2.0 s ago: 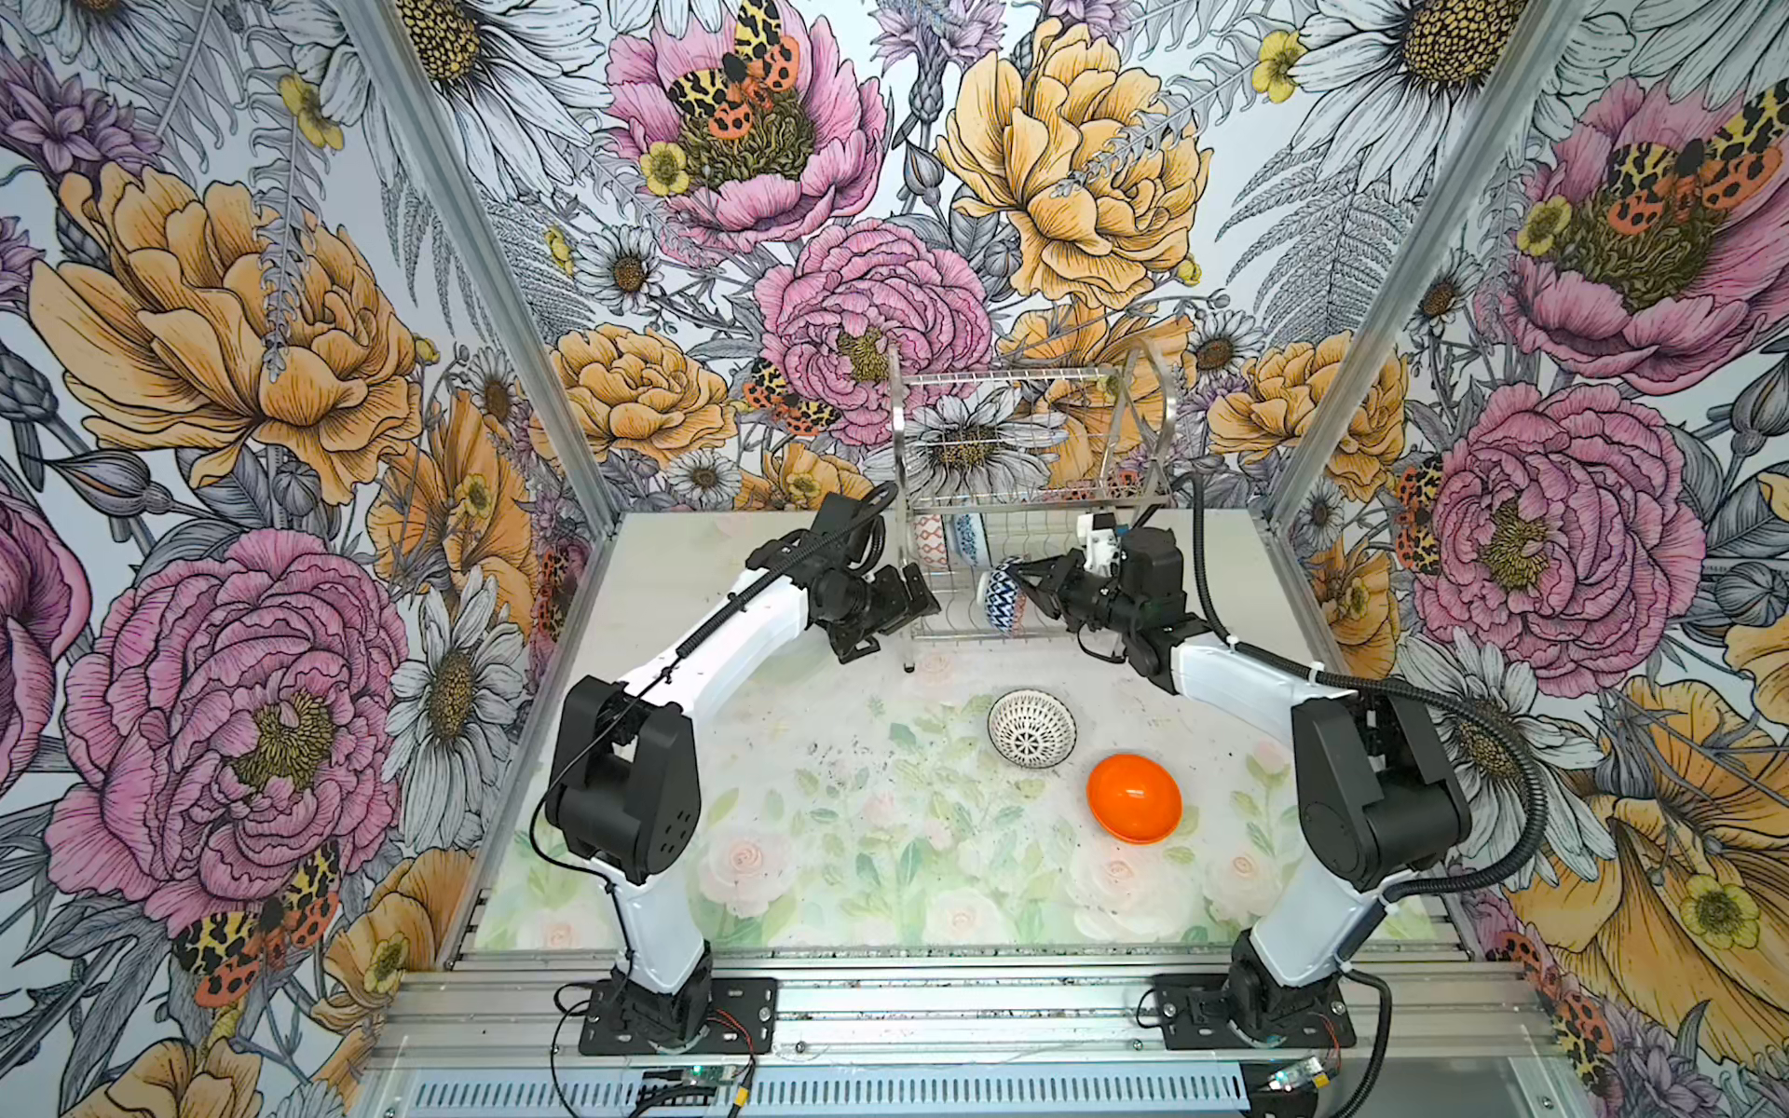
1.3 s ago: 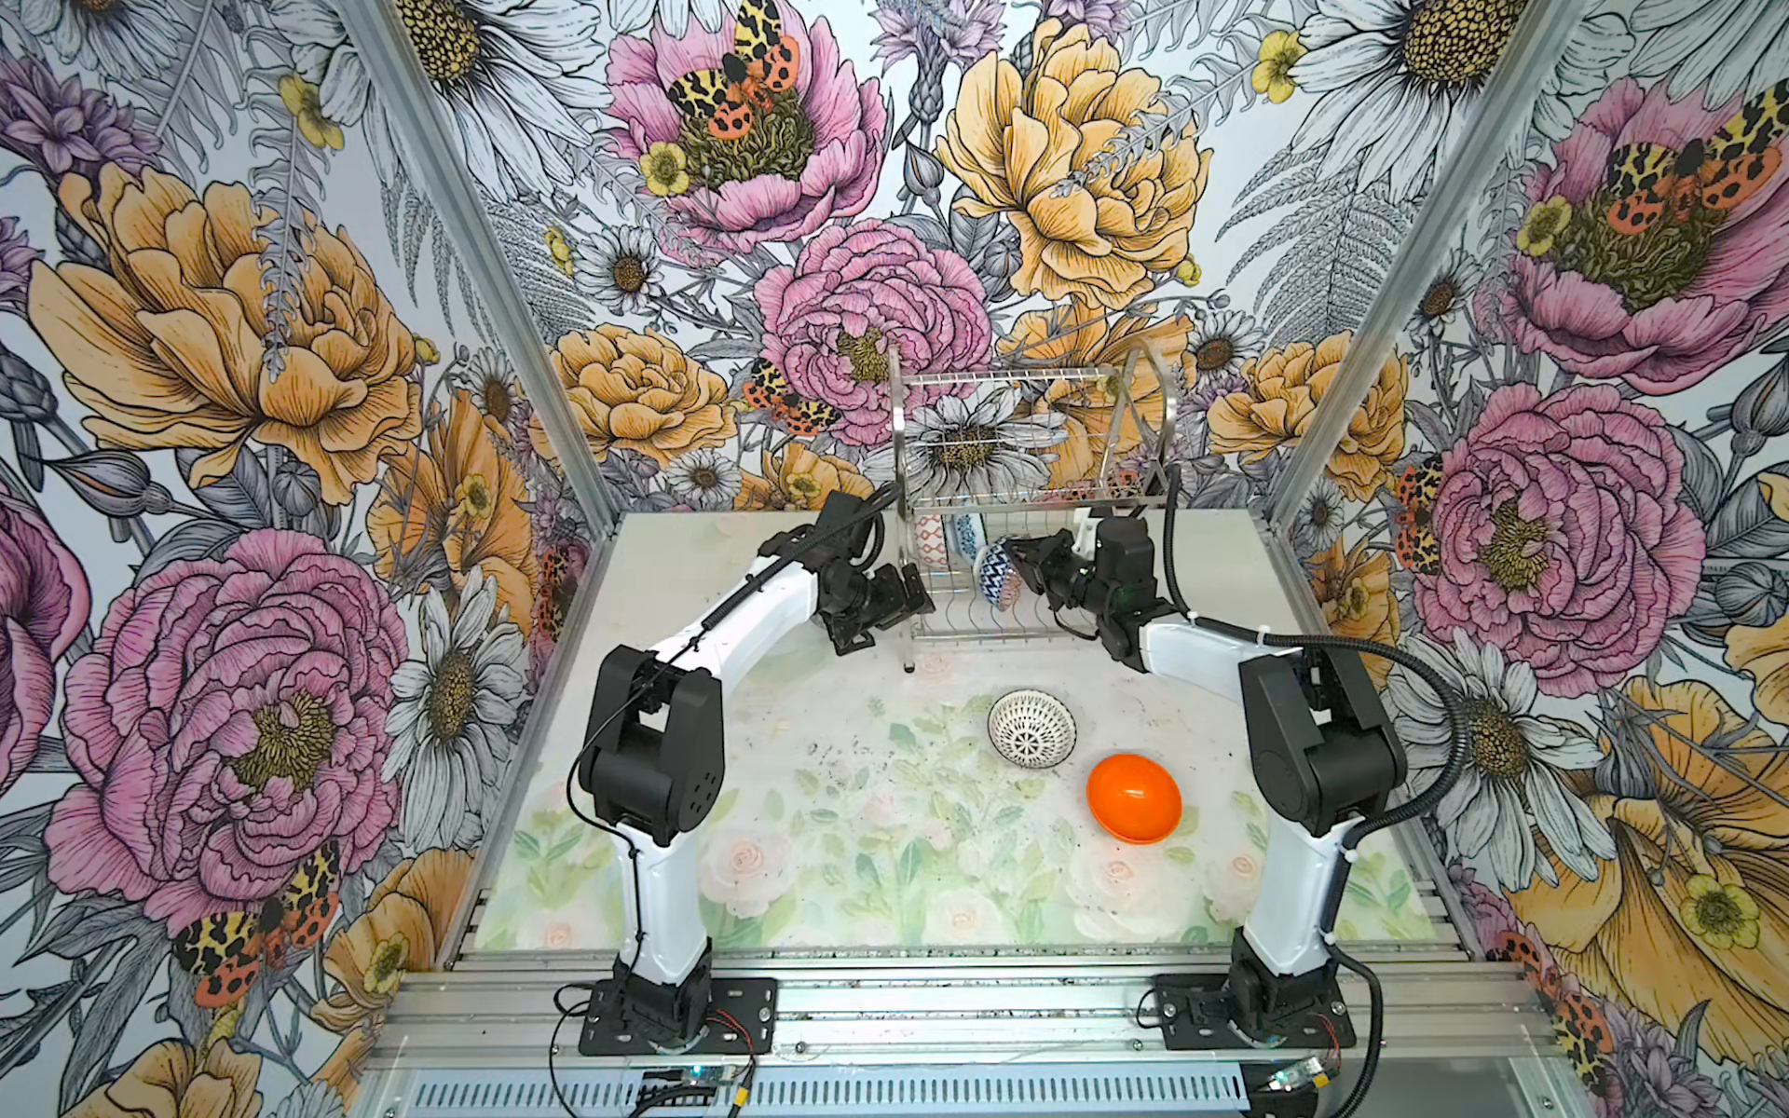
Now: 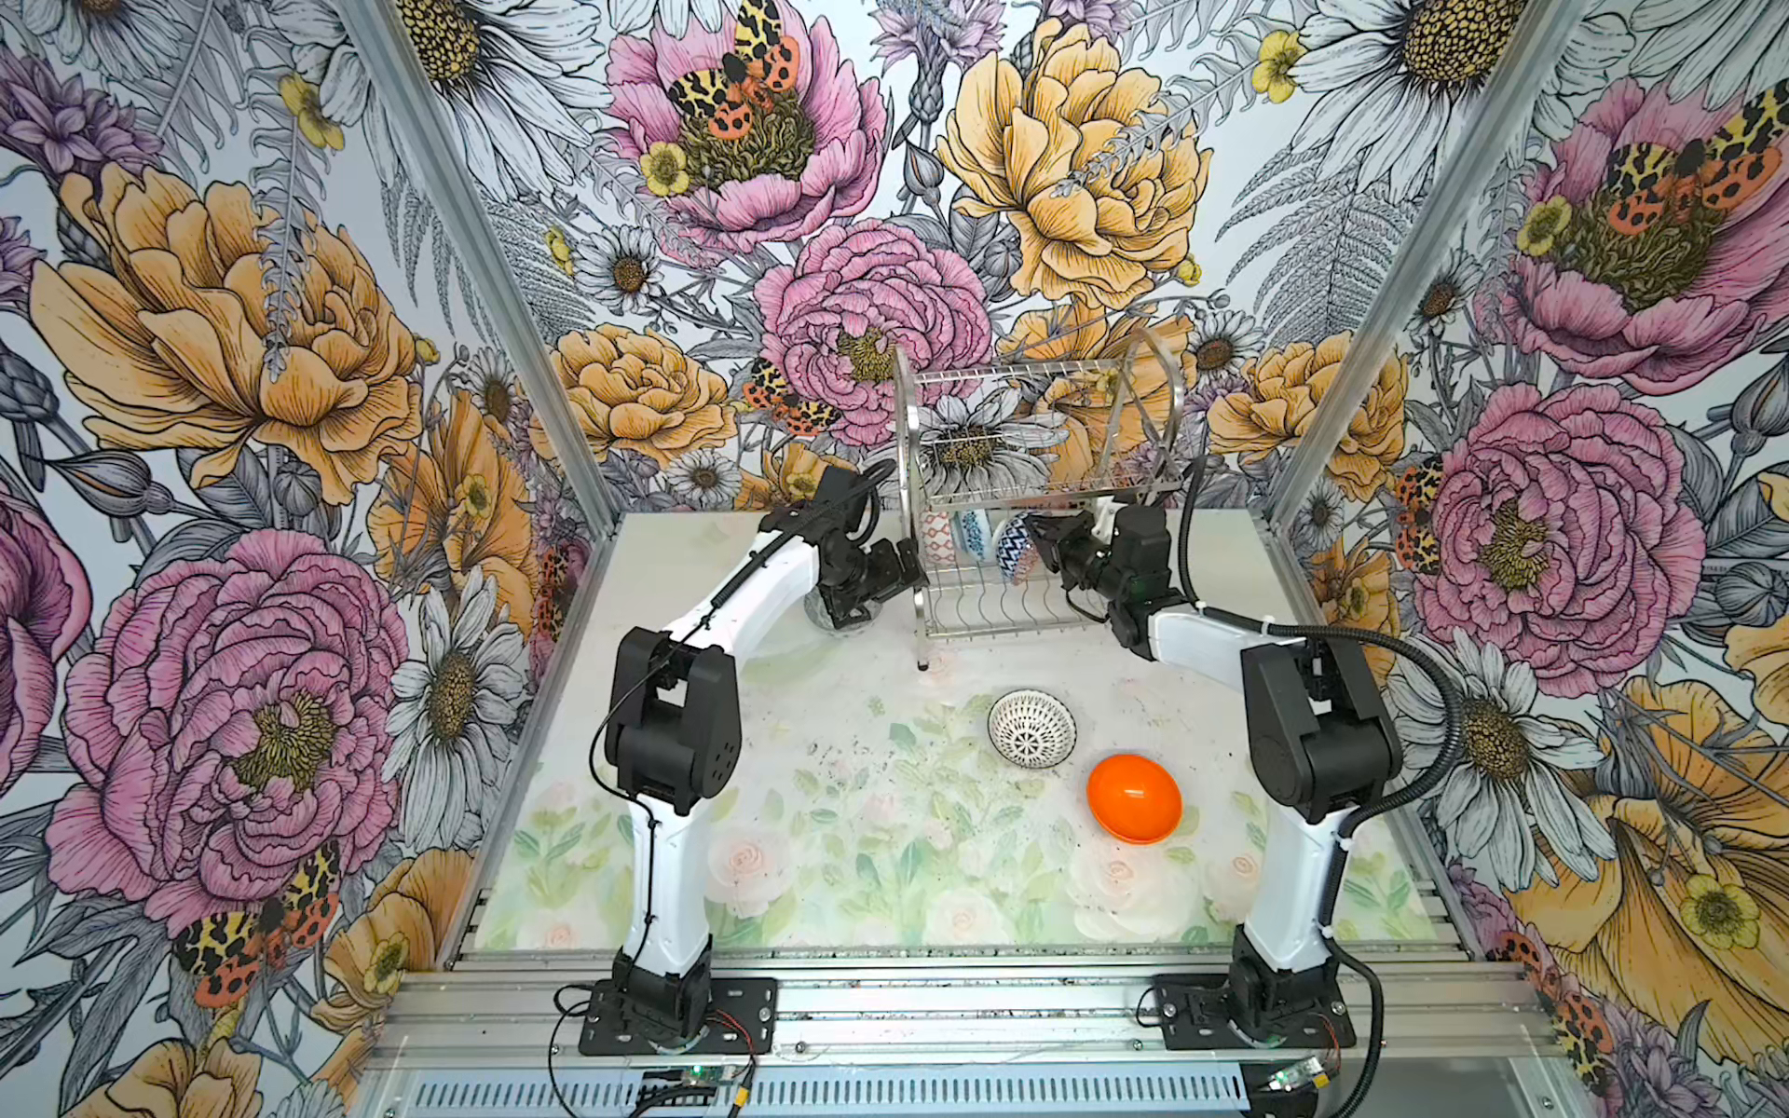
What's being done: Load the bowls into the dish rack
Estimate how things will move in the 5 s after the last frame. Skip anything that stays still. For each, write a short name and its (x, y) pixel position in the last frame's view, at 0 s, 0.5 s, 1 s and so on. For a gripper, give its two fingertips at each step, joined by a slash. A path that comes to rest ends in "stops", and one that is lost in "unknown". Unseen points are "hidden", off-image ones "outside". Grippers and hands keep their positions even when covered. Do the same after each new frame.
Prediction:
robot's left gripper: (874, 614)/(929, 582) (880, 615)/(936, 585) (889, 622)/(945, 593) (894, 629)/(952, 601) (890, 649)/(947, 622) stops

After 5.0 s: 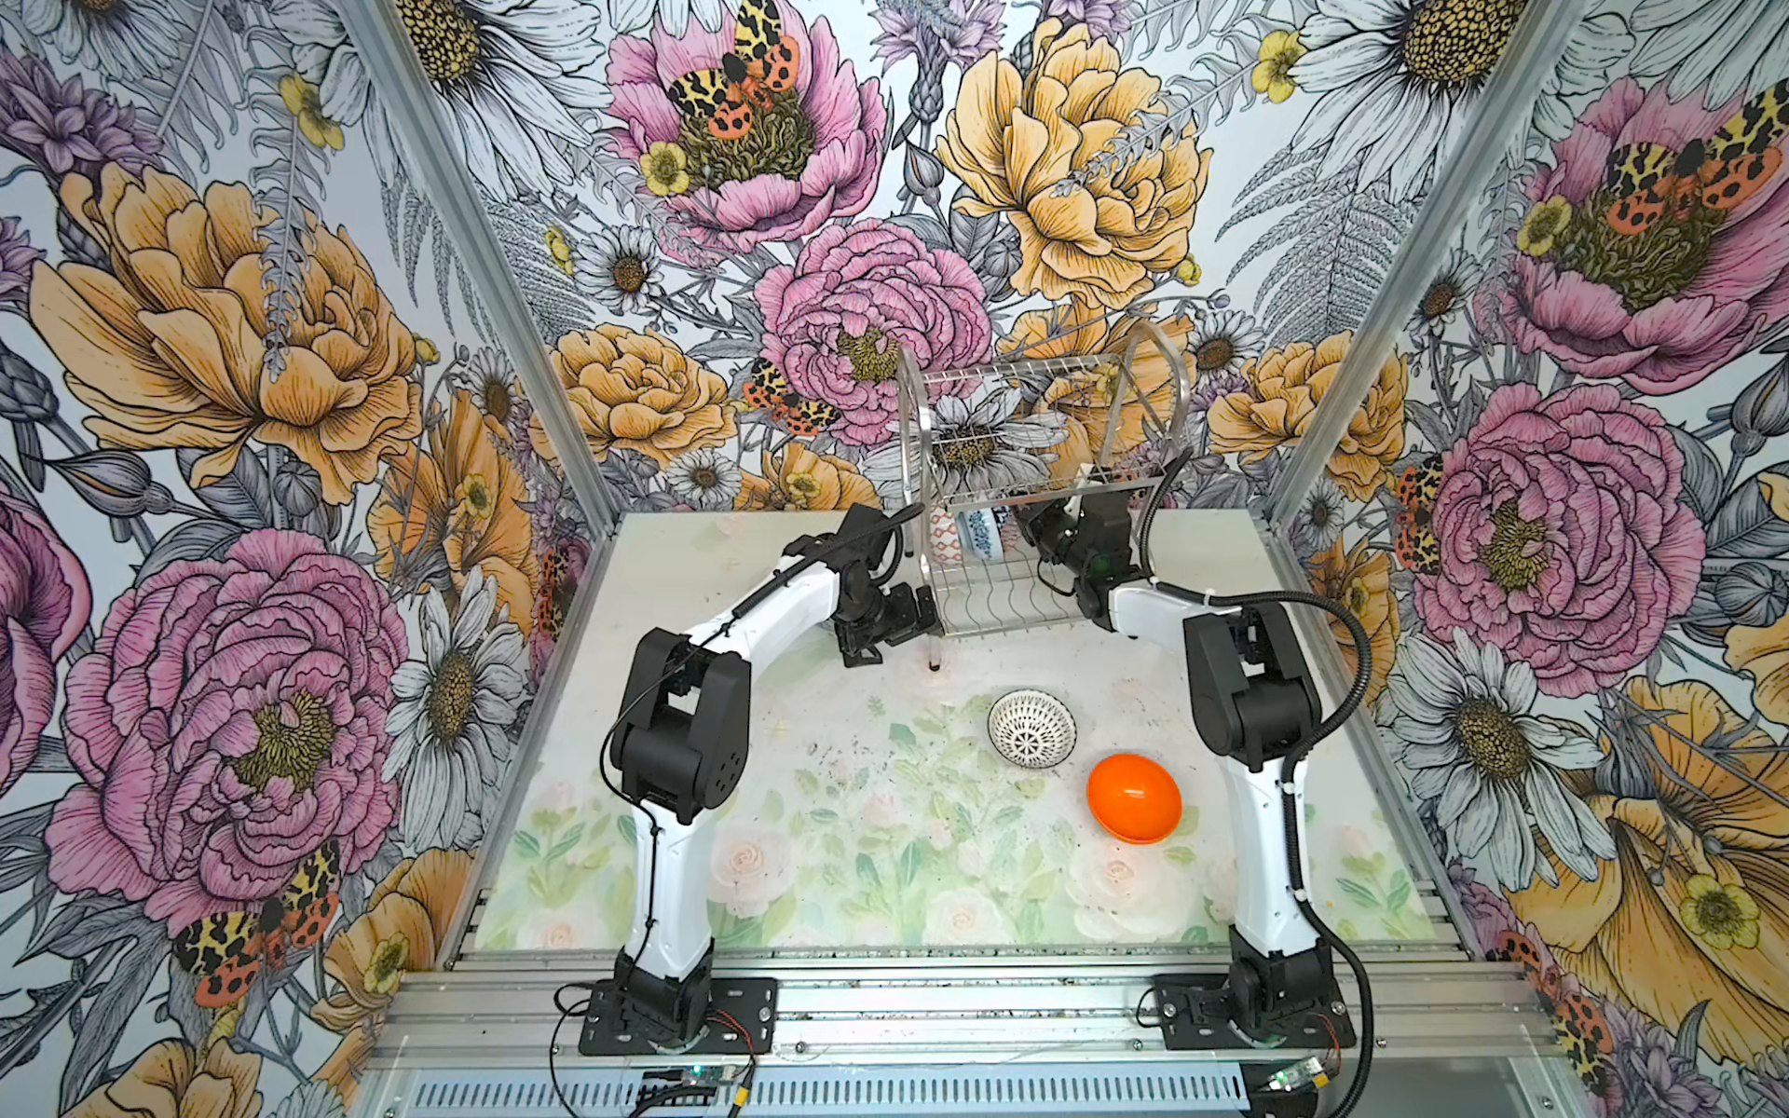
robot's right gripper: (1014, 492)/(1015, 495) (1017, 491)/(1018, 494) (1020, 491)/(1022, 494) (1020, 494)/(1022, 497) (1020, 496)/(1022, 500) (1020, 498)/(1022, 501) (1022, 501)/(1025, 504) (1026, 504)/(1030, 507) (1028, 509)/(1032, 512) (1028, 520)/(1033, 523) (1031, 542)/(1036, 545)

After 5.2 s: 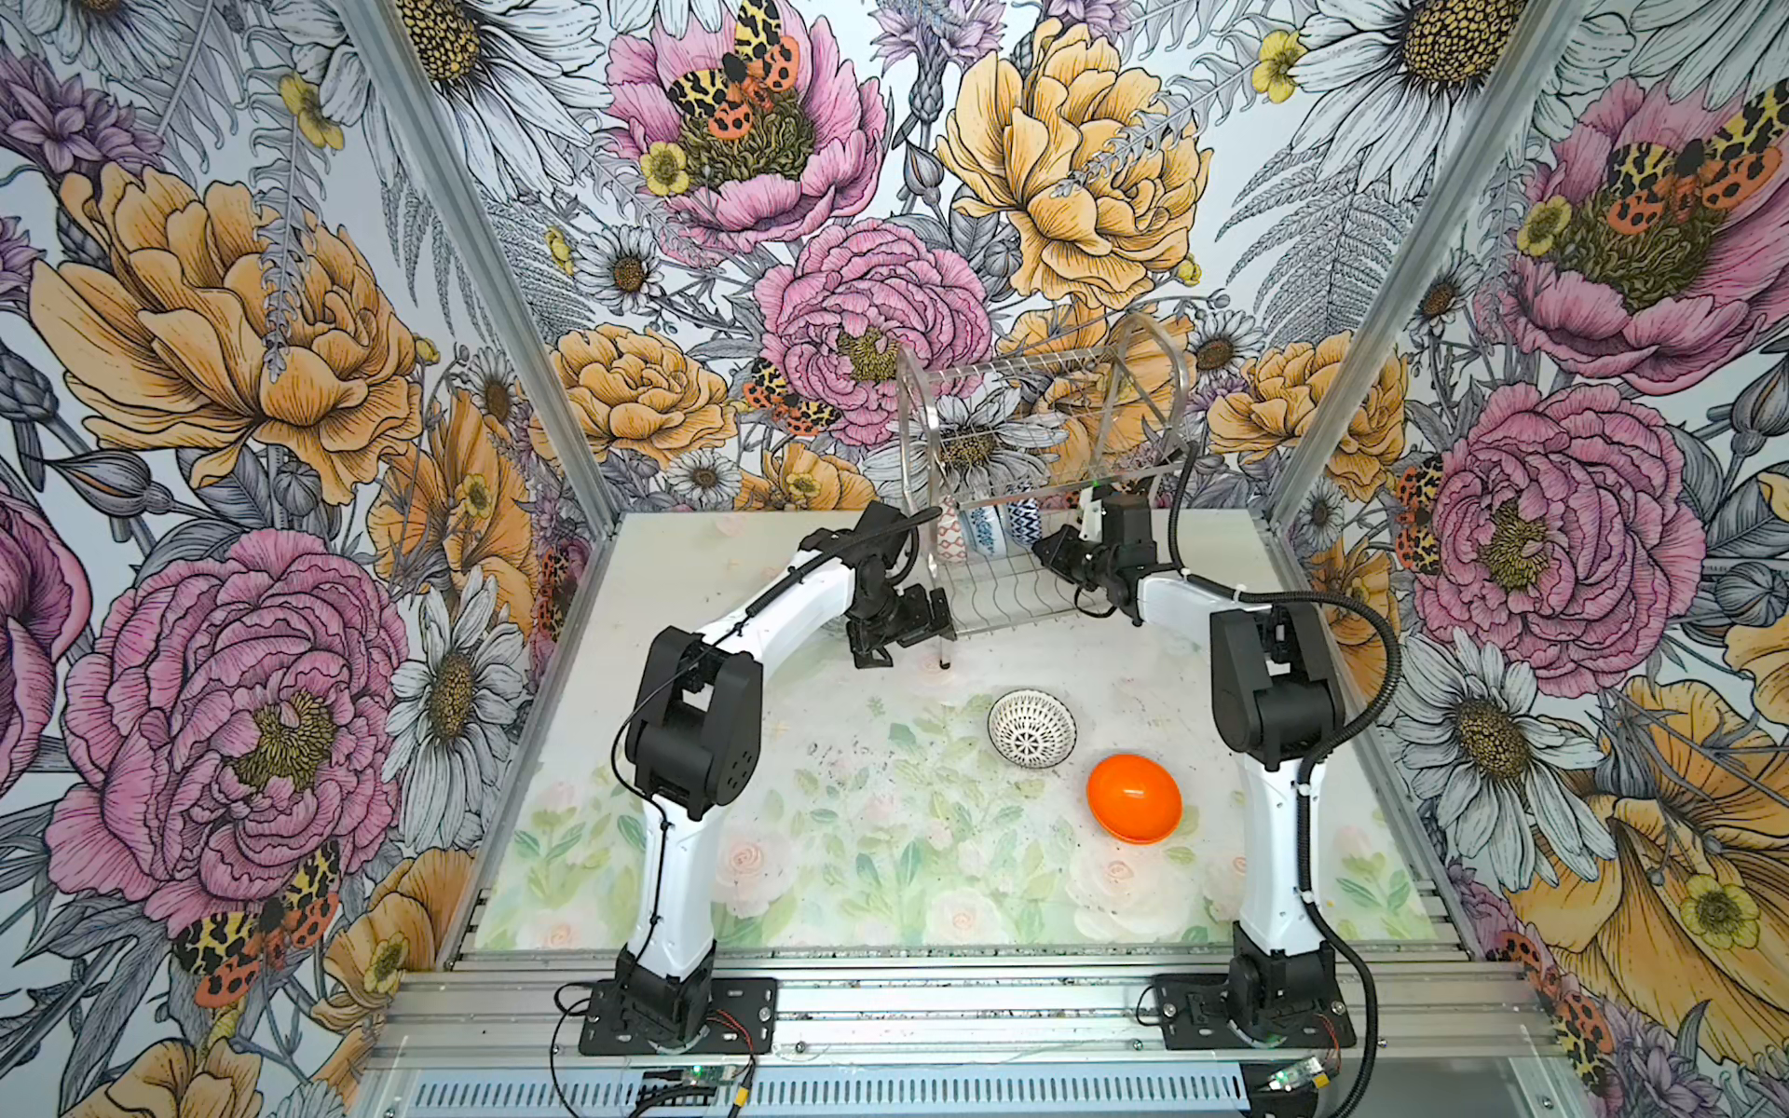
grey-green patterned bowl: hidden hidden hidden hidden hidden (844, 598) (844, 598) (846, 601) (852, 609) (858, 616) (879, 644)
robot's left gripper: (896, 662)/(956, 637) (896, 662)/(956, 637) (900, 664)/(960, 640) (897, 664)/(957, 641) (881, 669)/(943, 646) (839, 652)/(898, 621) (794, 650)/(841, 604) (800, 631)/(831, 599) (810, 630)/(826, 615) (820, 636)/(823, 634) (862, 655)/(865, 654)
robot's right gripper: (1033, 544)/(1039, 548) (1034, 544)/(1039, 548) (1037, 551)/(1042, 555) (1035, 550)/(1041, 554) (1036, 557)/(1047, 565) (1030, 551)/(1059, 571) (1018, 577)/(1067, 599) (1002, 630)/(1062, 639) (1000, 616)/(1063, 625) (1014, 608)/(1078, 619) (1018, 619)/(1081, 628)

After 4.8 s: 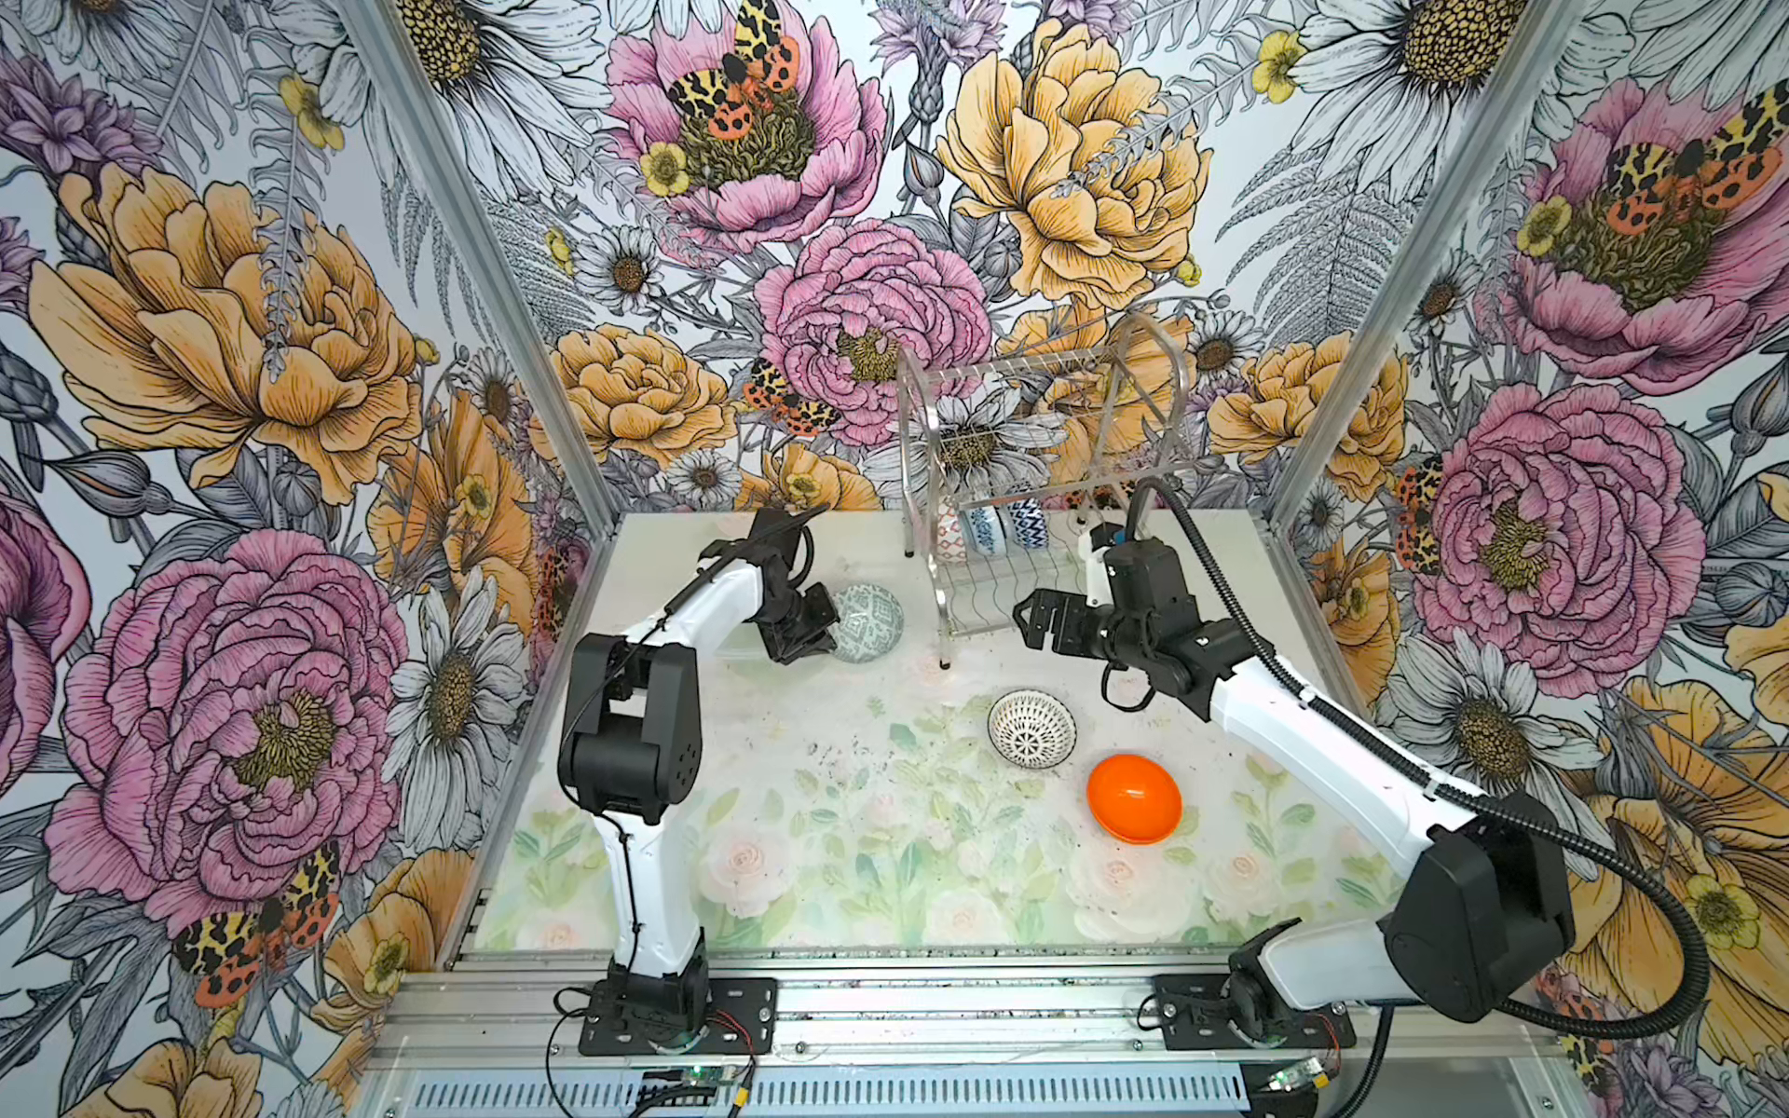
grey-green patterned bowl: (861, 620) (906, 680) (943, 728) (945, 732) (942, 732) (942, 732) hidden hidden (953, 674) (982, 646) (1011, 623)
robot's left gripper: (833, 647)/(836, 645) (899, 731)/(902, 729) (909, 750)/(912, 749) (899, 761)/(913, 756) (830, 710)/(892, 673) (756, 779)/(800, 720) (760, 787)/(801, 726) (761, 789)/(802, 728) (777, 767)/(821, 709) (829, 721)/(878, 669) (868, 698)/(919, 649)
robot's right gripper: (1016, 611)/(1080, 621) (1028, 642)/(1091, 649) (1036, 685)/(1100, 691) (1019, 704)/(1085, 707) (968, 709)/(1036, 703) (890, 765)/(948, 742) (887, 766)/(923, 749) (903, 751)/(907, 749) (897, 708)/(900, 707) (968, 627)/(971, 627) (1014, 596)/(1016, 598)

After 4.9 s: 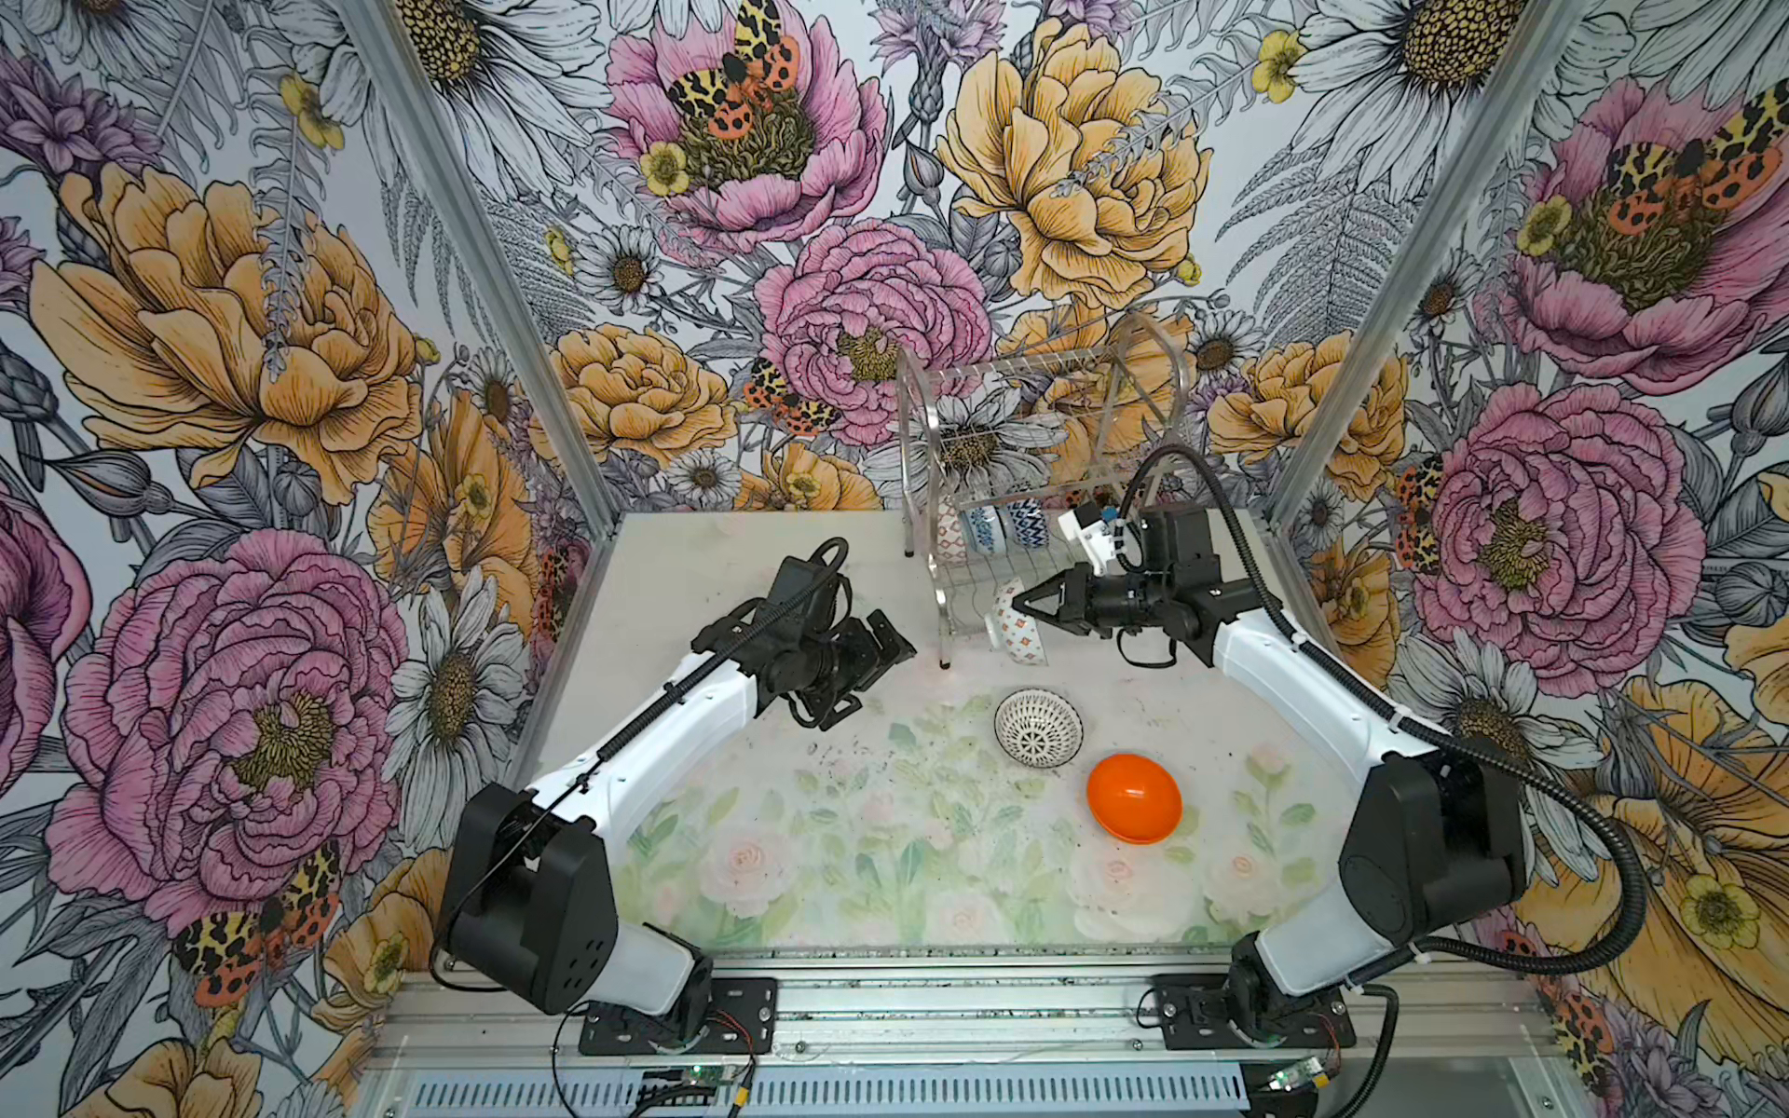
grey-green patterned bowl: (1012, 629) (1007, 599) (1002, 590) (992, 585) (974, 584) stops
robot's left gripper: (862, 701)/(914, 652) (879, 685)/(931, 636) (890, 670)/(942, 623) (890, 670)/(941, 622) (888, 671)/(939, 623) (879, 678)/(930, 630) stops
robot's right gripper: (1012, 604)/(1014, 605) (1013, 575)/(1014, 577) (1010, 568)/(1011, 570) (1003, 556)/(1003, 557) (983, 558)/(983, 560) (978, 555)/(979, 557) (971, 555)/(971, 557) (963, 558)/(964, 559) (963, 559)/(963, 561) (967, 564)/(968, 565) (972, 574)/(973, 575)

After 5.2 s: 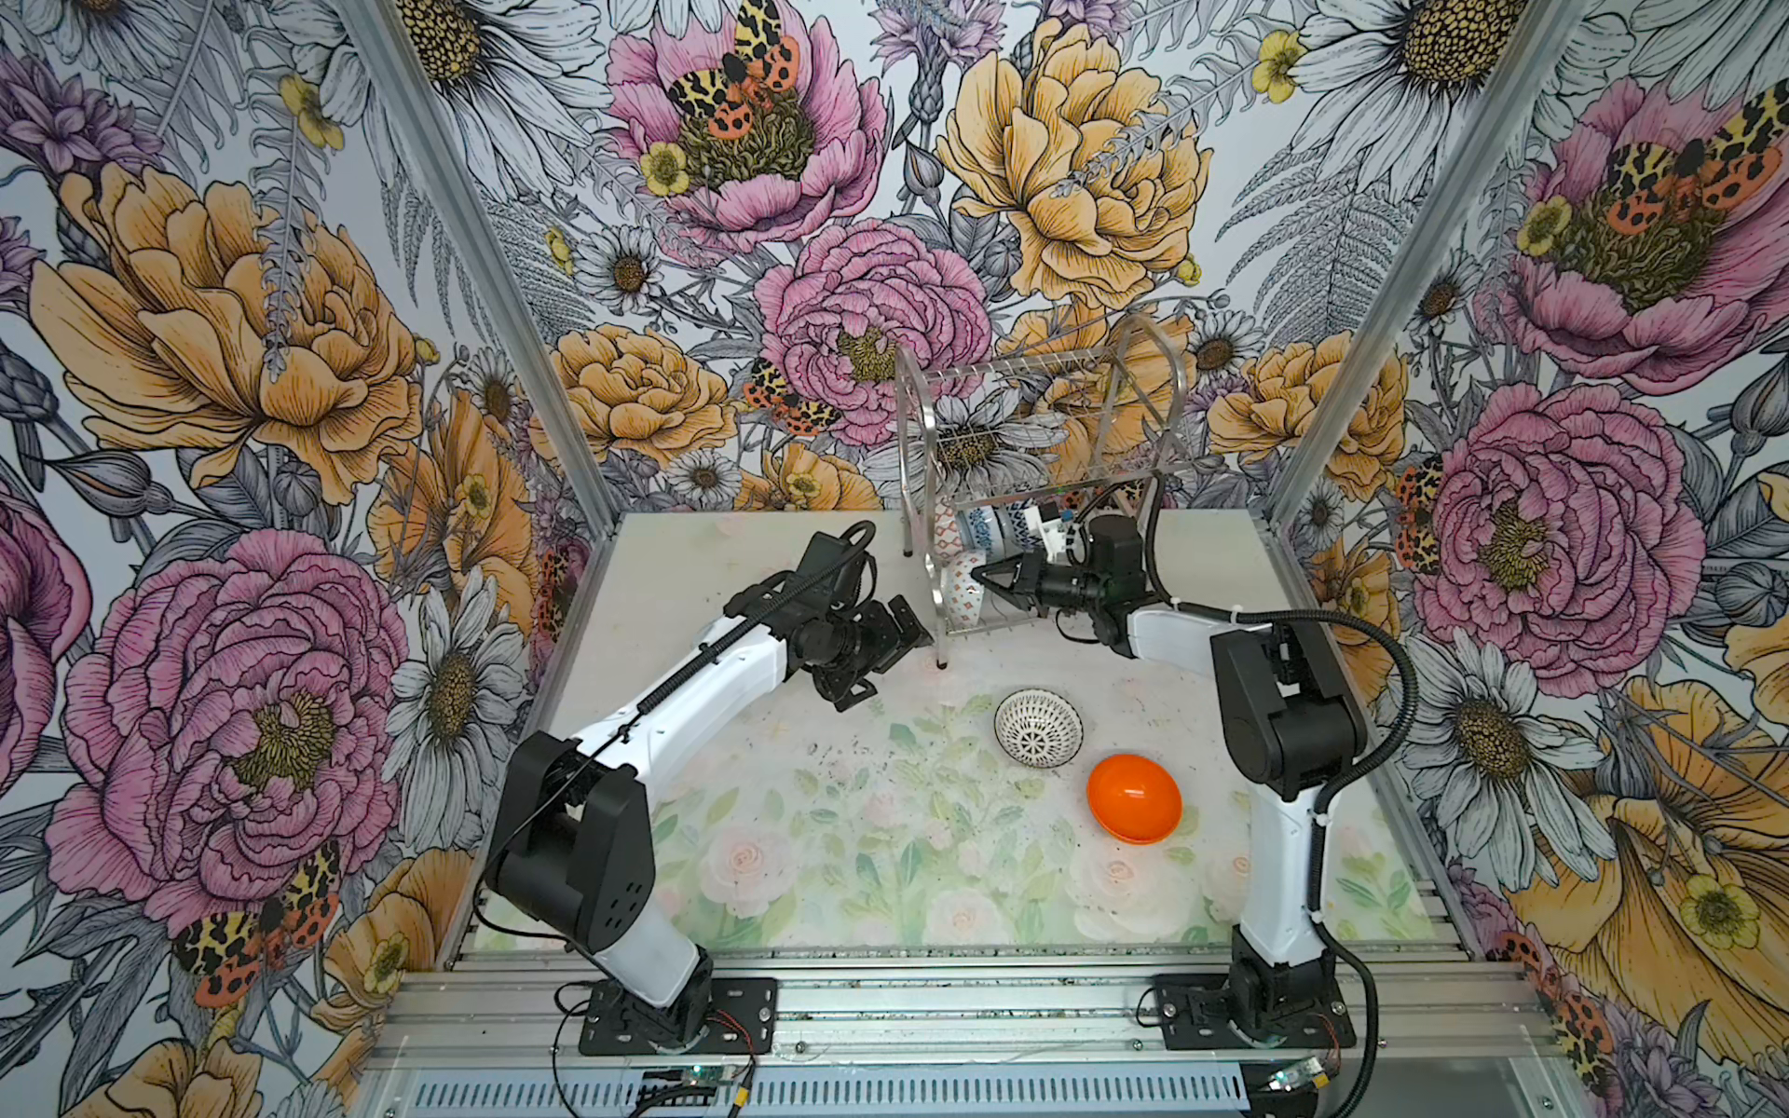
robot's left gripper: (878, 688)/(931, 640) (875, 691)/(929, 644) (877, 692)/(931, 645) (878, 691)/(932, 645) (879, 695)/(934, 649) (886, 704)/(943, 659) (911, 729)/(974, 693) (961, 746)/(1027, 721) (982, 757)/(1024, 744) (994, 753)/(1011, 748) (985, 744)/(989, 743)
robot's right gripper: (973, 575)/(974, 576) (972, 572)/(973, 574) (965, 580)/(968, 583) (960, 586)/(966, 593) (963, 585)/(974, 600) (980, 584)/(995, 604) (1005, 583)/(1029, 613) (1067, 628)/(1097, 659) (1102, 641)/(1137, 675) stops

